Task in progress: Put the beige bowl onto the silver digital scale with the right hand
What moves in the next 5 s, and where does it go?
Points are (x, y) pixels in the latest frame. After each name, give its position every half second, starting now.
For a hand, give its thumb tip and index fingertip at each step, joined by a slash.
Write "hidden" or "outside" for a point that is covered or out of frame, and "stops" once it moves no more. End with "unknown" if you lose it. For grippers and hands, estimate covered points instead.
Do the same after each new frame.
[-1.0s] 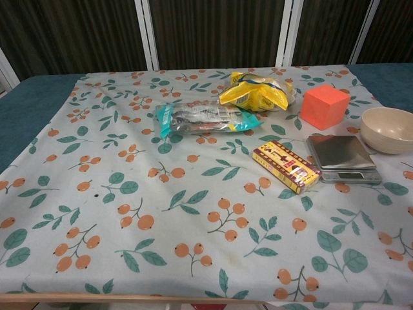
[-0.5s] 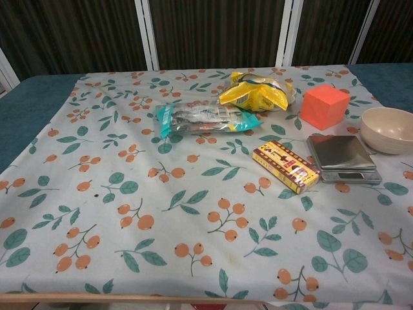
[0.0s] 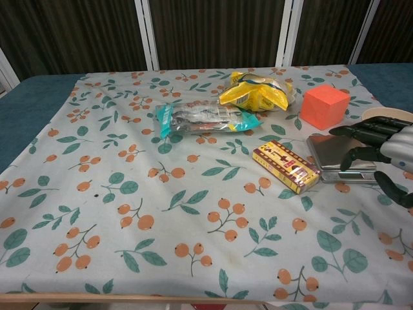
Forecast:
beige bowl: (390, 130) (390, 130) (390, 130) (390, 130) (390, 130) (390, 130) (390, 130) (390, 130) (396, 126) (388, 117) (359, 122)
right robot hand: (376, 174)/(343, 169) (365, 170)/(341, 168) (354, 172)/(332, 172) (352, 175)/(329, 174) (350, 176)/(328, 175) (358, 172)/(333, 167) (384, 153)/(356, 132) (405, 157)/(388, 125) (387, 148)/(388, 126) (371, 132)/(376, 114) (343, 139)/(346, 121)

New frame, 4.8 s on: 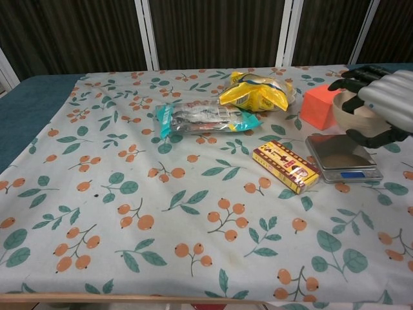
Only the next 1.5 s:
beige bowl: (364, 114) (350, 133) (334, 127) (334, 127)
right robot hand: (348, 132)/(352, 113) (336, 150)/(338, 132) (343, 143)/(330, 133) (374, 132)/(348, 110)

